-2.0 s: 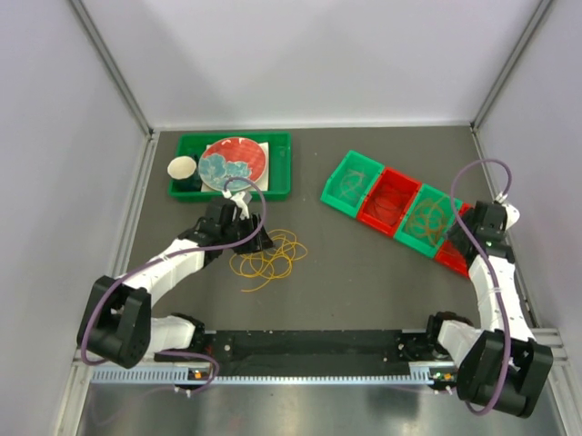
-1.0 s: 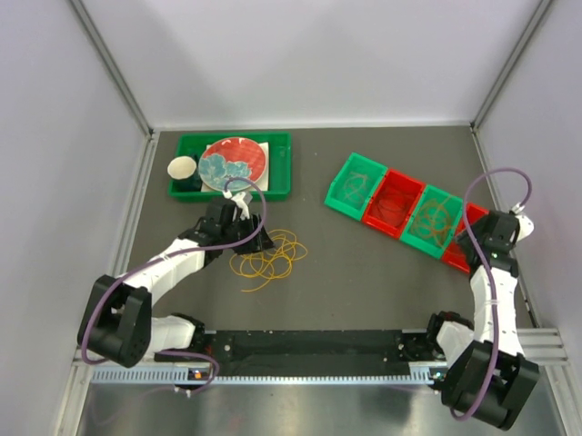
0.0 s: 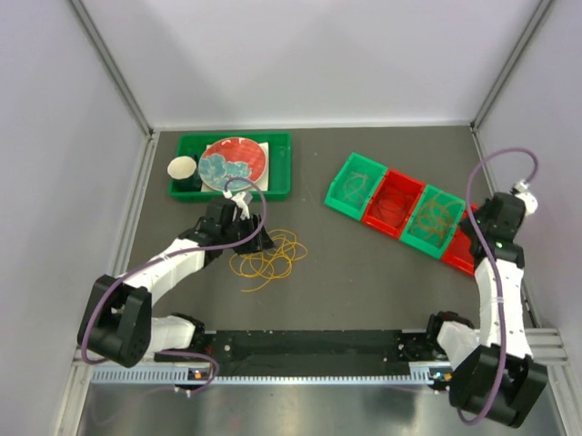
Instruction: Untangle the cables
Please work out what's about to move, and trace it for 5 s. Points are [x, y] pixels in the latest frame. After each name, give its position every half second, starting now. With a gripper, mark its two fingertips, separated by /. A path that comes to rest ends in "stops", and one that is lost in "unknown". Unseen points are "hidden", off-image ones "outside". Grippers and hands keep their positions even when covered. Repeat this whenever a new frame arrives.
robot's right gripper: [466, 220]/[466, 220] [439, 222]/[439, 222] [443, 209]/[450, 214] [446, 200]/[458, 208] [446, 186]/[459, 195] [433, 180]/[448, 190] [437, 186]/[447, 192] [441, 186]/[441, 186] [440, 168]/[440, 168] [428, 172]/[428, 172] [434, 193]/[434, 193]

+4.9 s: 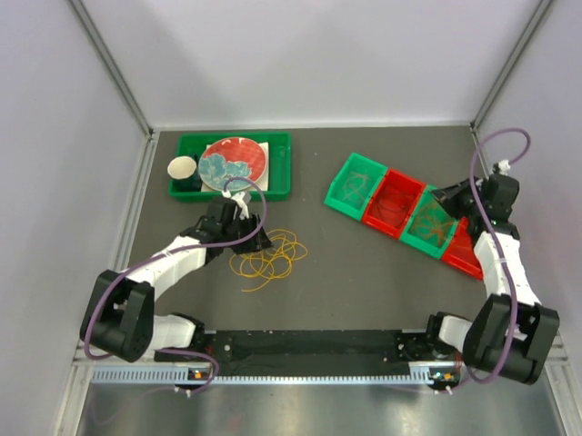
robot's right gripper: [433, 192]/[433, 192] [458, 199]/[458, 199] [446, 203]/[446, 203] [425, 209]/[425, 209] [428, 199]/[428, 199] [430, 194]/[432, 201] [430, 183]/[436, 203] [428, 181]/[444, 200] [457, 229]/[473, 248] [460, 235]/[472, 246] [468, 234]/[478, 242]

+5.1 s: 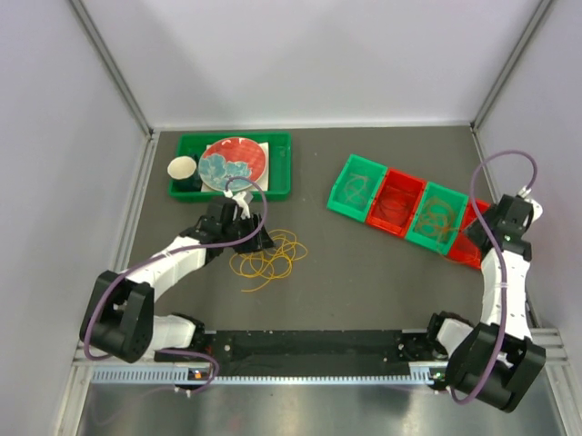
robot's left gripper: [263, 247]/[274, 245] [266, 252]/[277, 250] [264, 239]/[276, 237] [265, 234]/[276, 232] [265, 233]/[277, 231] [265, 232]/[277, 230] [264, 235]/[275, 233] stops
robot's right gripper: [472, 232]/[482, 241] [478, 233]/[494, 244] [477, 241]/[493, 248] [472, 243]/[487, 249] [478, 243]/[479, 243] [479, 210]/[479, 210] [452, 206]/[452, 206] [461, 211]/[461, 211] [454, 206]/[463, 208] [460, 187]/[471, 189] [457, 207]/[470, 211]

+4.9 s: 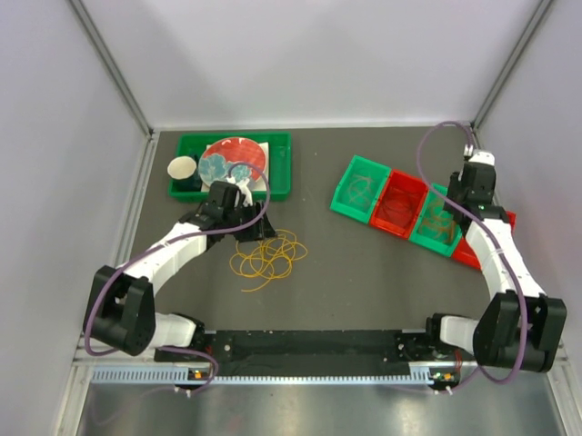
robot's right gripper: [452, 201]/[460, 203] [464, 219]/[476, 224] [466, 216]/[479, 222] [462, 216]/[472, 220] [464, 208]/[475, 212] [464, 209]/[475, 213] [465, 210]/[473, 213] [467, 210]/[467, 210] [444, 200]/[444, 200] [418, 180]/[418, 180] [419, 177]/[419, 177]

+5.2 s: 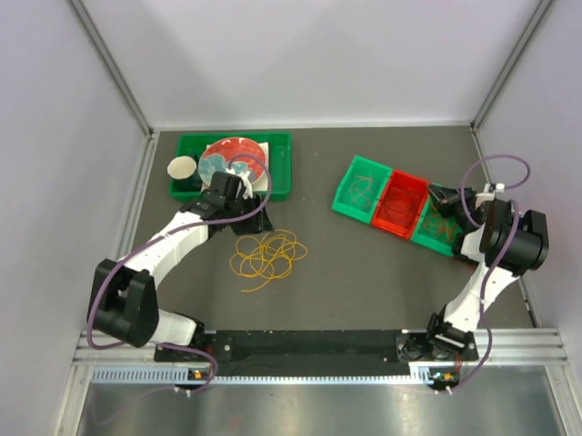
orange cable: [440, 222] [441, 221] [441, 221] [436, 222] [428, 219] [431, 215] [432, 217] [435, 221] [434, 215] [432, 206] [433, 213]
robot's right gripper: [428, 185]/[428, 185] [431, 178]/[431, 178] [443, 204]/[443, 204] [430, 216]/[430, 216] [422, 198]/[439, 205] [454, 209]/[468, 218] [444, 230]/[454, 237] [426, 198]/[438, 203] [429, 193]/[429, 193] [462, 137]/[462, 137] [447, 160]/[447, 160]

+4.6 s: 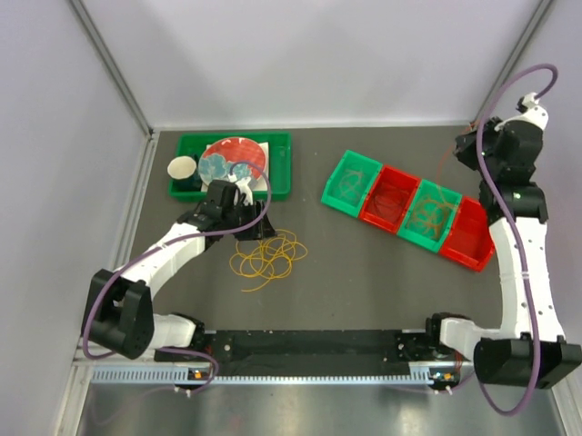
orange cable: [432, 205] [433, 216] [432, 218] [431, 218] [433, 217] [433, 217] [432, 217] stops
robot's right gripper: [458, 138]/[458, 138] [451, 172]/[451, 172] [439, 192]/[439, 192] [426, 188]/[434, 202] [438, 178]/[455, 197] [448, 229]/[460, 244] [458, 227]/[467, 240] [459, 236]/[459, 236] [435, 206]/[435, 206] [435, 200]/[435, 200] [437, 193]/[443, 198]

